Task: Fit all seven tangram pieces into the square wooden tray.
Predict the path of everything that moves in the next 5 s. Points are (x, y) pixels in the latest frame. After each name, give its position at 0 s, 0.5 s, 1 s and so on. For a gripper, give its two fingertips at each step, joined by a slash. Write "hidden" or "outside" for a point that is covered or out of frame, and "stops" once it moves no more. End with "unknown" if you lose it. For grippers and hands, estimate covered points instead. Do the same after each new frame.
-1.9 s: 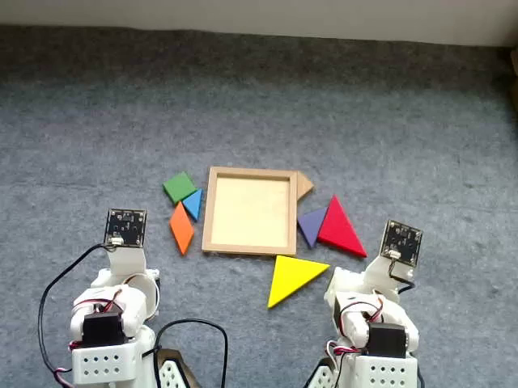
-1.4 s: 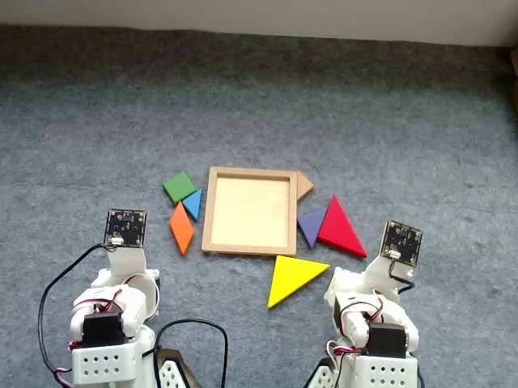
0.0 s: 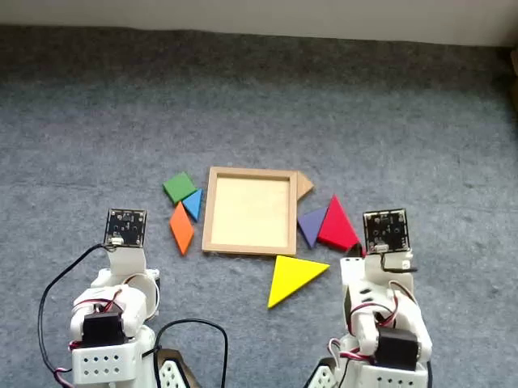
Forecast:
large red triangle: (339, 230) (339, 230) hidden (341, 230) (352, 233) (358, 235) (357, 236) (356, 237) (356, 237) hidden hidden
right gripper: (357, 245)/(365, 245) (339, 235)/(349, 234) (325, 235)/(343, 230) (321, 230)/(354, 221) (329, 228)/(362, 221) (333, 227)/(366, 220) (334, 230)/(365, 221) (336, 237)/(365, 228) (340, 238)/(364, 229) (330, 231)/(354, 222) (296, 222)/(321, 216)

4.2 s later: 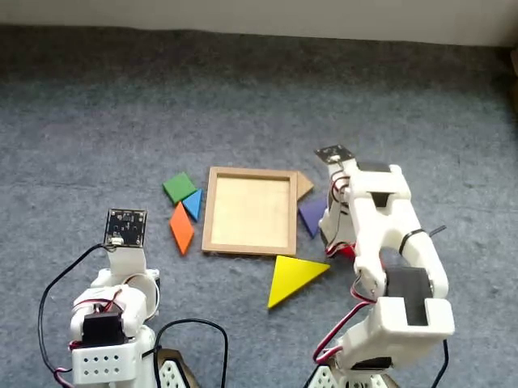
large red triangle: (357, 237) hidden hidden hidden (278, 215) (277, 214) (284, 213) (286, 214) stops
square wooden tray: (251, 211) (251, 211) (251, 211) (251, 211) (251, 211) (254, 211) (263, 213) stops
purple triangle: (313, 215) (313, 215) hidden hidden (313, 215) (315, 215) (324, 216) stops
right gripper: (341, 238)/(365, 229) (323, 226)/(347, 217) (282, 220)/(307, 214) (268, 212)/(292, 210) (258, 208)/(282, 208) (256, 209)/(281, 209) (262, 209)/(287, 208) (261, 208)/(289, 207) (261, 208)/(291, 205) (271, 202)/(294, 200) (285, 197)/(300, 195)

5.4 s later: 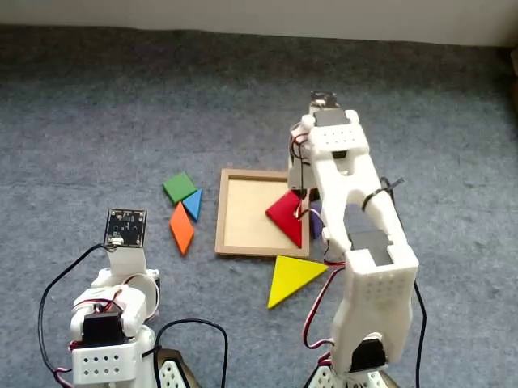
large red triangle: (290, 214) (289, 215) (284, 215) (279, 216) stops
large yellow triangle: (291, 276) (291, 276) (291, 277) (291, 278) (291, 278) (291, 279) (306, 277) (335, 271) (347, 269) stops
square wooden tray: (263, 213) (262, 213) (257, 214) (253, 214) stops
right gripper: (307, 194)/(316, 194) (306, 197)/(314, 197) (298, 204)/(306, 203) (299, 205)/(307, 205) (313, 207)/(322, 207) (292, 252)/(308, 247) (287, 281)/(311, 275) (315, 275)/(343, 273) (327, 264)/(359, 266) (324, 253)/(361, 260) (324, 260)/(360, 268)

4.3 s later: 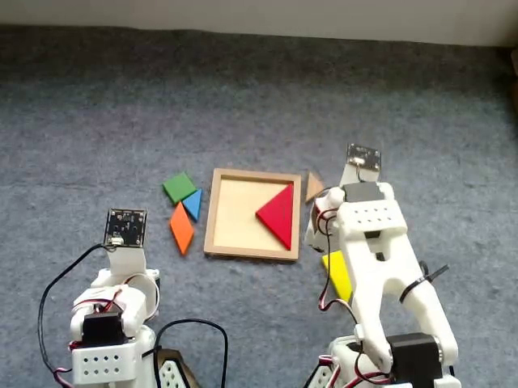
large yellow triangle: (346, 268) (346, 269) (346, 269) (345, 269) (339, 259) (339, 259) (341, 260) (343, 260) (344, 259) (330, 254) (322, 267)
right gripper: (324, 251)/(361, 256) (324, 257)/(360, 265) (324, 264)/(359, 273) (320, 265)/(355, 272) (321, 259)/(356, 268) (321, 255)/(356, 268) (322, 251)/(356, 266) (323, 247)/(355, 264) (329, 240)/(353, 257) (336, 237)/(350, 249) (334, 238)/(349, 246)

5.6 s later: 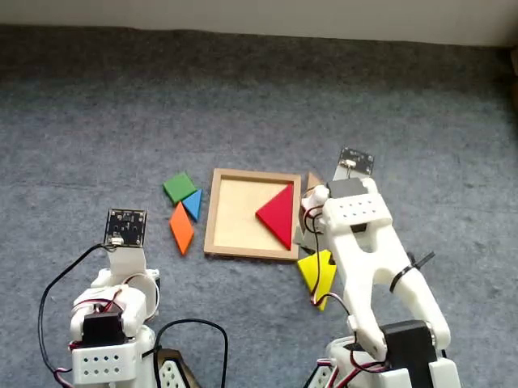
large yellow triangle: (321, 271) (319, 271) (317, 270) (312, 270) (301, 275) (292, 279) (292, 279) (292, 279) (293, 279) (299, 282) (298, 281)
right gripper: (312, 255)/(338, 261) (301, 260)/(334, 264) (296, 259)/(330, 264) (292, 262)/(324, 265) (294, 262)/(323, 260) (293, 264)/(322, 257) (285, 268)/(317, 264) (277, 272)/(312, 271) (271, 276)/(308, 277) (273, 280)/(306, 281) (275, 280)/(302, 281)

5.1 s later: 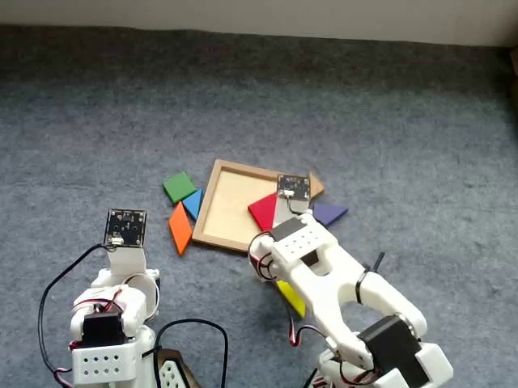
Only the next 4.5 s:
large yellow triangle: (298, 281) (303, 306) (308, 311) (308, 312) (308, 312) (309, 312) (311, 315) (311, 321) stops
right gripper: (276, 280)/(301, 281) (280, 274)/(298, 275) (286, 276)/(309, 271) (293, 297)/(323, 285) (290, 314)/(323, 300) (285, 324)/(319, 310) (292, 325)/(321, 312) (295, 321)/(317, 309) (301, 318)/(320, 305) (310, 329)/(332, 314)

